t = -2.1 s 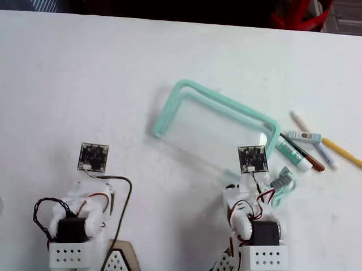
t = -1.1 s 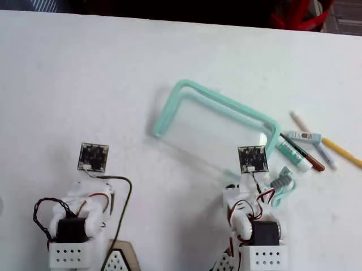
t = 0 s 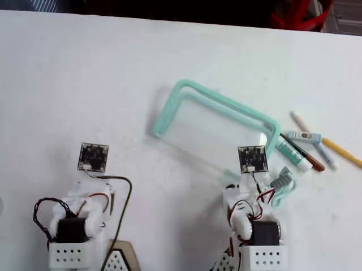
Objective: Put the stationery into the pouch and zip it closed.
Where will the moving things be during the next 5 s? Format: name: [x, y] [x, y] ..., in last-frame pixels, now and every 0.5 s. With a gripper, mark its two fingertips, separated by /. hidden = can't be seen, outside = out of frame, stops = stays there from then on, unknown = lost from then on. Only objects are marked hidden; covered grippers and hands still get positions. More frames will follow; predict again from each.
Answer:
left gripper: [98, 189]/[102, 190] [98, 189]/[102, 190] [98, 189]/[102, 190] [97, 155]/[101, 155] [83, 134]/[87, 134] [114, 128]/[119, 132] [145, 122]/[152, 130] [156, 130]/[165, 140] [155, 137]/[166, 147] [149, 133]/[159, 142] [149, 132]/[158, 140]
right gripper: [234, 185]/[239, 185] [234, 185]/[239, 185] [234, 185]/[239, 185] [234, 173]/[239, 173] [236, 152]/[241, 152] [246, 140]/[252, 140] [257, 127]/[262, 127] [253, 125]/[258, 125] [247, 132]/[253, 132] [242, 132]/[248, 132] [257, 158]/[260, 150]

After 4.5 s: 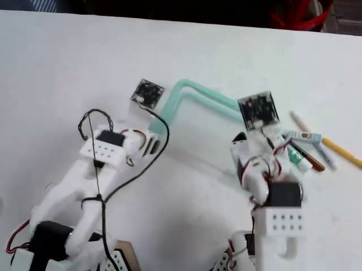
clear pouch with mint zipper: [217, 133] [217, 133] [217, 133] [217, 133] [217, 133] [217, 134] [217, 133] [216, 131] [214, 128] [204, 123] [195, 118]
left gripper: [149, 133]/[159, 142] [149, 132]/[158, 140] [149, 132]/[158, 140] [151, 132]/[159, 138] [154, 131]/[161, 135] [156, 132]/[162, 135] [156, 132]/[163, 137] [155, 134]/[168, 142] [156, 135]/[173, 148] [161, 131]/[185, 153] [166, 128]/[197, 157]
right gripper: [242, 132]/[248, 132] [257, 158]/[260, 150] [260, 171]/[261, 159] [274, 179]/[276, 160] [276, 183]/[279, 158] [276, 187]/[277, 158] [278, 184]/[279, 164] [275, 181]/[277, 167] [269, 176]/[271, 167] [249, 161]/[254, 154] [230, 146]/[236, 140]

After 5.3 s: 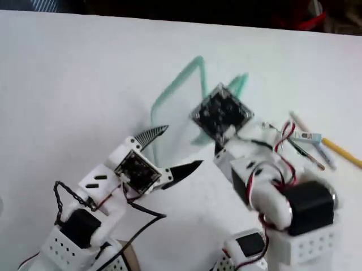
clear pouch with mint zipper: [189, 115] [187, 124] [185, 133] [181, 134] [175, 130] [169, 125] [168, 119] [167, 116] [160, 120] [153, 129] [150, 133]
left gripper: [169, 125]/[204, 160] [166, 124]/[198, 157] [164, 123]/[193, 154] [160, 121]/[185, 146] [154, 119]/[177, 135] [148, 117]/[168, 123] [150, 116]/[169, 122] [152, 116]/[165, 121] [149, 121]/[161, 128] [146, 126]/[158, 133] [145, 129]/[157, 135]
right gripper: [218, 137]/[225, 132] [198, 132]/[205, 127] [178, 127]/[185, 122] [169, 116]/[177, 111] [168, 100]/[176, 95] [167, 84]/[175, 79] [173, 72]/[180, 68] [176, 69]/[183, 64] [178, 82]/[186, 77] [179, 78]/[187, 73] [182, 75]/[189, 70]

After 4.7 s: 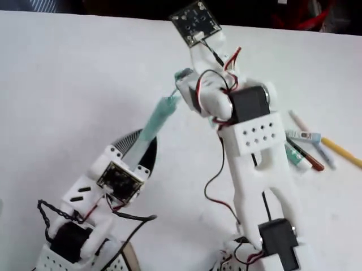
clear pouch with mint zipper: [150, 133] [151, 135] [159, 150] [171, 167] [166, 158] [164, 160] [161, 160] [150, 157] [145, 156] [147, 153] [148, 151]
left gripper: [145, 129]/[156, 135] [148, 130]/[160, 137] [158, 134]/[176, 148] [153, 136]/[180, 161] [152, 129]/[174, 149] [149, 132]/[174, 158] [137, 136]/[158, 162] [129, 131]/[148, 140] [131, 128]/[151, 129] [134, 128]/[153, 131] [134, 129]/[152, 131]
right gripper: [180, 76]/[188, 71] [181, 78]/[189, 73] [173, 94]/[181, 90] [157, 107]/[165, 102] [159, 117]/[168, 112] [152, 123]/[161, 117] [137, 135]/[145, 128] [146, 128]/[154, 122] [161, 109]/[169, 104] [176, 103]/[184, 97] [187, 90]/[195, 83]

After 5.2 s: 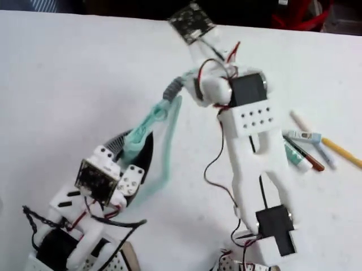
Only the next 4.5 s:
clear pouch with mint zipper: [149, 151] [145, 150] [145, 150] [145, 150] [145, 150] [144, 150] [140, 148] [140, 147] [143, 149] [143, 148]
left gripper: [134, 129]/[152, 132] [131, 133]/[148, 136] [131, 133]/[148, 136] [131, 133]/[148, 136] [131, 133]/[148, 136] [130, 133]/[147, 136] [126, 133]/[143, 135] [127, 132]/[144, 135] [132, 134]/[149, 138] [132, 134]/[148, 138]
right gripper: [190, 81]/[197, 75] [214, 79]/[222, 73] [234, 118]/[242, 105] [225, 147]/[243, 121] [165, 159]/[195, 123] [151, 148]/[172, 126] [144, 151]/[156, 137] [144, 148]/[156, 125] [154, 143]/[170, 126] [161, 129]/[173, 112]

